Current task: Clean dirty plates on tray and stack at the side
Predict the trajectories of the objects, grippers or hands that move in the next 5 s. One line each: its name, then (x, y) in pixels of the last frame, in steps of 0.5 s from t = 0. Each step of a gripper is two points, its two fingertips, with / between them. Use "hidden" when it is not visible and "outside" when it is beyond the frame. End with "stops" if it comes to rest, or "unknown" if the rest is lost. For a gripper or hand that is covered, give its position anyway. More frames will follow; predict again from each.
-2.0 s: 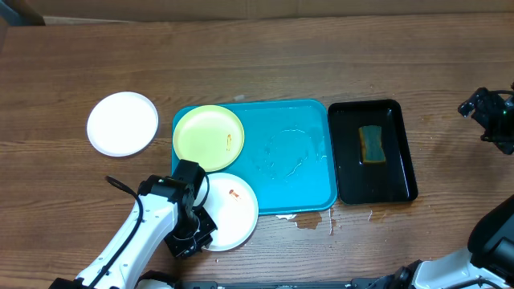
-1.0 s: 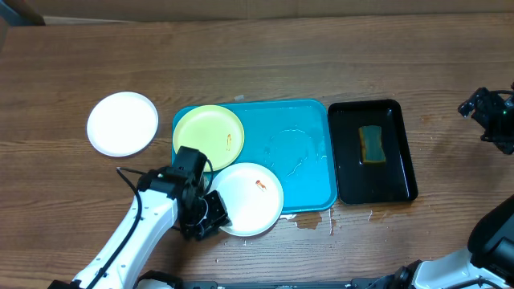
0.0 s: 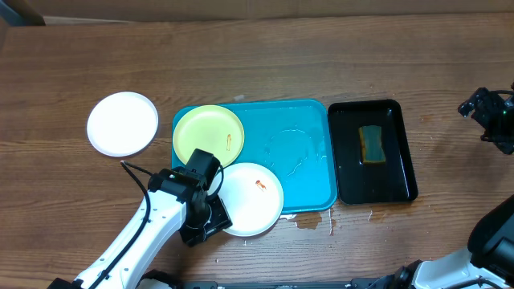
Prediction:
white plate with sauce stain: (247, 199) (247, 199) (250, 195) (251, 194) (251, 194) (257, 190) (270, 175) (275, 172) (276, 172) (280, 170) (282, 169)
robot's left gripper: (205, 238)/(225, 227) (210, 226)/(230, 215) (215, 213)/(235, 202) (211, 222)/(233, 210) (217, 217)/(237, 205) (221, 213)/(238, 203) (235, 183)/(252, 175) (229, 174)/(249, 166) (232, 184)/(251, 180) (241, 177)/(248, 176) (243, 175)/(252, 173)

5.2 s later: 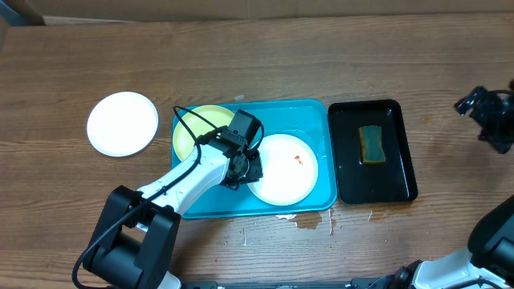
green and yellow sponge: (372, 144) (372, 144) (372, 144) (371, 144) (371, 144) (370, 144) (371, 143) (375, 141) (378, 138) (363, 136) (336, 131)
robot's left gripper: (244, 176)/(254, 174) (247, 178)/(257, 176) (248, 183)/(260, 181) (248, 183)/(262, 179) (249, 182)/(263, 178) (248, 182)/(265, 178) (253, 183)/(256, 182) (254, 183)/(255, 183) (254, 181)/(254, 181) stops
robot's right gripper: (454, 107)/(481, 134) (434, 104)/(449, 119) (381, 122)/(404, 130) (366, 147)/(386, 153) (363, 148)/(383, 152) (364, 147)/(379, 150) (370, 151)/(371, 151) (376, 141)/(377, 141) (379, 139)/(379, 139) (380, 143)/(380, 143) (345, 133)/(346, 133)

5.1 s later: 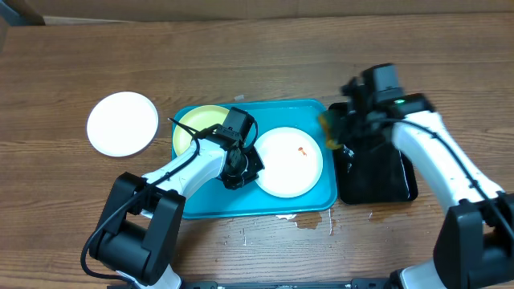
green and yellow sponge: (331, 130) (315, 146) (306, 146) (302, 147) (299, 150) (290, 148) (324, 128) (363, 130) (371, 140) stops
robot's right gripper: (331, 134)/(332, 134) (316, 148)/(316, 148) (315, 142)/(316, 142) (309, 149)/(309, 149) (304, 152)/(304, 151) (290, 163)/(290, 163) (317, 124)/(317, 124) (375, 132)/(375, 132) (366, 140)/(377, 142) (384, 106)/(418, 118) (408, 108)/(443, 125)

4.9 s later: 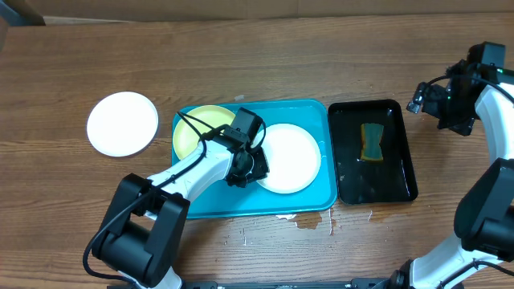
white plate with sauce stain: (286, 158) (287, 167) (309, 148) (332, 129) (356, 116) (382, 111) (377, 104) (377, 99) (337, 98) (220, 93) (149, 98)
robot's left gripper: (254, 177)/(262, 174) (251, 174)/(251, 174) (253, 141)/(253, 141) (281, 112)/(281, 112) (324, 113)/(324, 113) (344, 111)/(344, 112) (340, 107)/(340, 107) (341, 105)/(341, 105) (316, 100)/(316, 100) (174, 93)/(175, 93) (87, 127)/(87, 127)

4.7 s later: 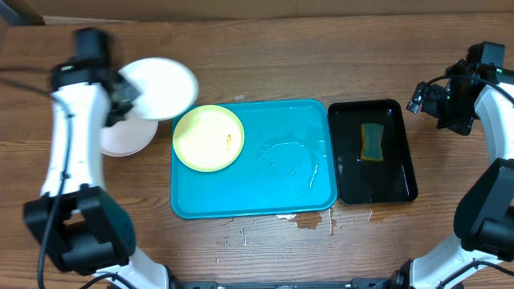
white plate with sauce stain: (157, 89) (143, 103) (128, 117) (122, 123) stops
yellow-green plate: (208, 138) (208, 138) (208, 138) (208, 138) (208, 138) (208, 138) (210, 139) (214, 140) (218, 140) (221, 143) (231, 142)
teal tray: (254, 158) (254, 158) (254, 158) (254, 158) (254, 158) (254, 158) (256, 158) (260, 159) (264, 160) stops
black water tray: (372, 152) (372, 152) (372, 152) (372, 152) (372, 152) (372, 152) (374, 152) (379, 152) (383, 152) stops
green and yellow sponge: (371, 142) (371, 142) (371, 142) (371, 142) (371, 142) (371, 142) (373, 142) (378, 142) (382, 142) stops
robot's left gripper: (118, 111)/(119, 111) (91, 135)/(91, 135) (89, 140)/(95, 131) (124, 153)/(144, 132) (158, 150)/(174, 142) (172, 148)/(186, 143) (170, 140)/(180, 137) (173, 143)/(180, 141) (184, 147)/(187, 146) (184, 148)/(192, 146) (191, 145)/(198, 143)

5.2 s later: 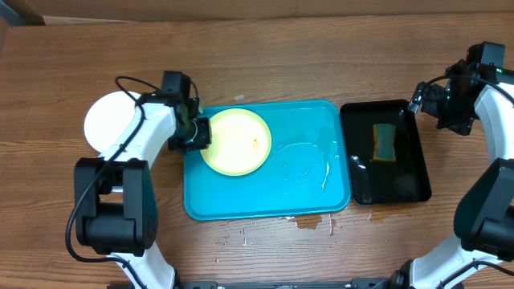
yellow-green plate: (235, 142) (249, 141) (231, 146) (239, 145) (240, 144) (240, 144) (240, 144) (238, 144) (235, 144) (233, 144) (230, 144)
teal tray: (267, 160) (267, 160) (267, 160) (267, 160) (267, 160) (267, 160) (267, 160) (264, 159) (261, 159) (258, 159) (255, 159)
robot's left gripper: (200, 145)/(208, 144) (205, 150)/(219, 149) (188, 153)/(199, 150) (203, 149)/(203, 149) (205, 140)/(208, 139) (200, 147)/(200, 147) (191, 152)/(191, 152) (190, 153)/(190, 153) (190, 153)/(190, 153) (183, 148)/(183, 148) (178, 151)/(187, 150)

